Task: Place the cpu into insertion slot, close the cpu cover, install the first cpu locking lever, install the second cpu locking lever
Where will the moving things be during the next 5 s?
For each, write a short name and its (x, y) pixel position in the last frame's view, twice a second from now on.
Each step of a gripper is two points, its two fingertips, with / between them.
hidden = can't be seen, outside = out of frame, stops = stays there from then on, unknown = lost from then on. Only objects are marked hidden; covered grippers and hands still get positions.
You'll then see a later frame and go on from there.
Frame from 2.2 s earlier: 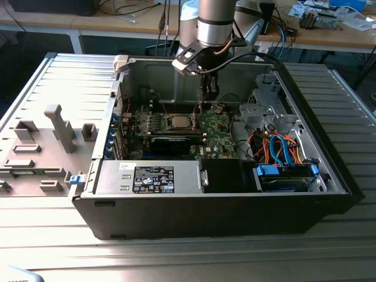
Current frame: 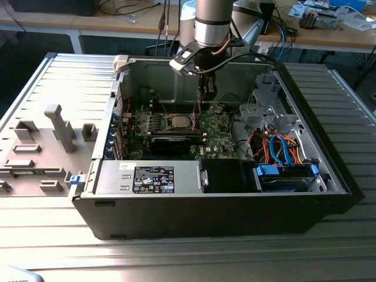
metal CPU socket cover: (196, 113) (195, 112) (195, 112) (194, 112) (194, 112) (194, 112) (193, 112) (187, 117) (181, 122) stops
gripper: (204, 109)/(204, 109) (203, 109)/(203, 109) (203, 109)/(202, 109) (202, 109)/(202, 109) (201, 109)/(201, 109) (201, 109)/(201, 109) (200, 109)/(200, 109) (199, 109)/(199, 109) (198, 109)/(198, 109) stops

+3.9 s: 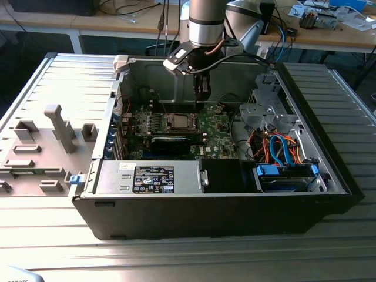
gripper: (199, 109)/(198, 109) (198, 109)/(198, 109) (196, 109)/(196, 109) (195, 109)/(195, 109) (195, 109)/(195, 109) (194, 109)/(193, 109) (192, 109)/(192, 109) (192, 109)/(192, 109) stops

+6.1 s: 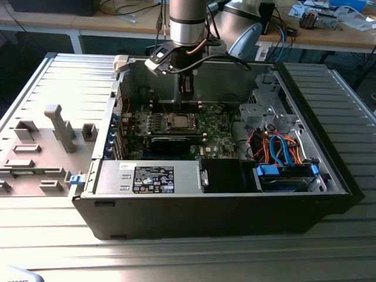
gripper: (184, 109)/(184, 109) (184, 109)/(184, 109) (184, 109)/(184, 109) (182, 109)/(182, 109) (181, 109)/(181, 109) (180, 109)/(180, 109) (179, 109)/(179, 109) (178, 109)/(178, 109) (176, 109)/(176, 109) stops

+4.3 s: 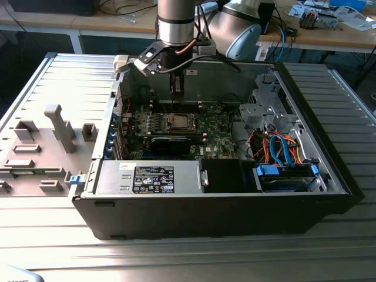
gripper: (176, 109)/(176, 109) (175, 109)/(175, 109) (174, 109)/(174, 109) (173, 109)/(173, 109) (172, 109)/(172, 109) (171, 109)/(171, 109) stops

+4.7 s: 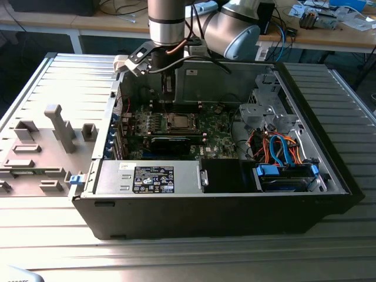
gripper: (169, 109)/(169, 109) (168, 109)/(168, 109) (167, 109)/(167, 109) (165, 109)/(165, 109) (165, 110)/(165, 110) (165, 111)/(165, 111) (168, 114)/(168, 114) (171, 117)/(171, 117) (173, 120)/(173, 119) stops

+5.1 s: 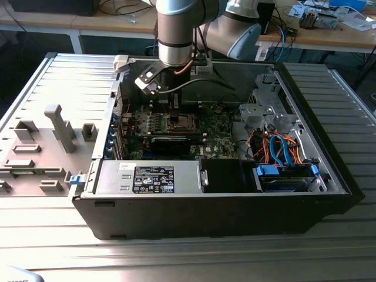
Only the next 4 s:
gripper: (175, 121)/(175, 121) (177, 121)/(177, 121) (177, 118)/(177, 118) (177, 117)/(177, 117) (177, 117)/(177, 117) (177, 116)/(177, 116) stops

